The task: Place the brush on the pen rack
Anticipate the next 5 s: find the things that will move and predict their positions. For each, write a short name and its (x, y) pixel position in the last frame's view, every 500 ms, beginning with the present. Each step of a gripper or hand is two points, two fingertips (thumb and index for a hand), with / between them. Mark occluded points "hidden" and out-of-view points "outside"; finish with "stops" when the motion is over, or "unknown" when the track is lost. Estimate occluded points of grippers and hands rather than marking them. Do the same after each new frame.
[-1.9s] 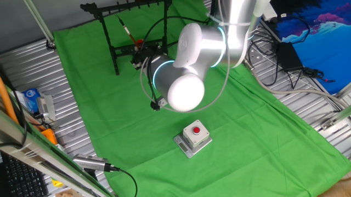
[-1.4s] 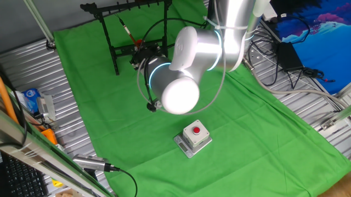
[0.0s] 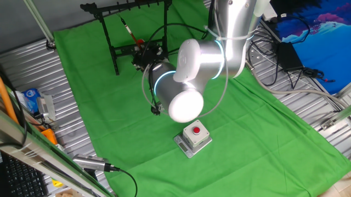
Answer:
calligraphy brush: (131, 34) (132, 33) (133, 32) (133, 31) (133, 31) (132, 31) (132, 31) (132, 31) (130, 31) (120, 33) (121, 33)
human hand: outside outside outside outside outside outside outside outside outside (276, 10)/(270, 8) (294, 28)/(288, 29)
gripper: (141, 47)/(140, 48) (142, 46)/(141, 47) (141, 45)/(140, 46) (142, 44)/(141, 44) (141, 44)/(140, 44) (140, 44)/(139, 45) (140, 44)/(139, 45) (140, 44)/(139, 45) (140, 44)/(138, 45) (144, 42)/(135, 48) (145, 45)/(132, 51)

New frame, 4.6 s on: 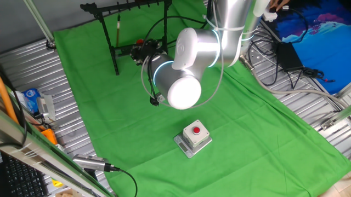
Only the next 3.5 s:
calligraphy brush: (118, 33) (121, 33) (125, 32) stops
black power adapter: (289, 56) (289, 56) (289, 56) (292, 56) (298, 53) (305, 51) stops
human hand: (276, 10)/(270, 8) (299, 32)/(292, 35) (321, 53)/(313, 61) (336, 59)/(329, 69) (342, 42)/(336, 48) (348, 25)/(343, 27) (350, 20)/(344, 21) outside
gripper: (143, 43)/(136, 47) (145, 44)/(132, 51) (142, 50)/(133, 53) (137, 54)/(135, 55) (134, 59)/(134, 59) (132, 67)/(132, 67) (129, 76)/(129, 76) (127, 79)/(127, 79)

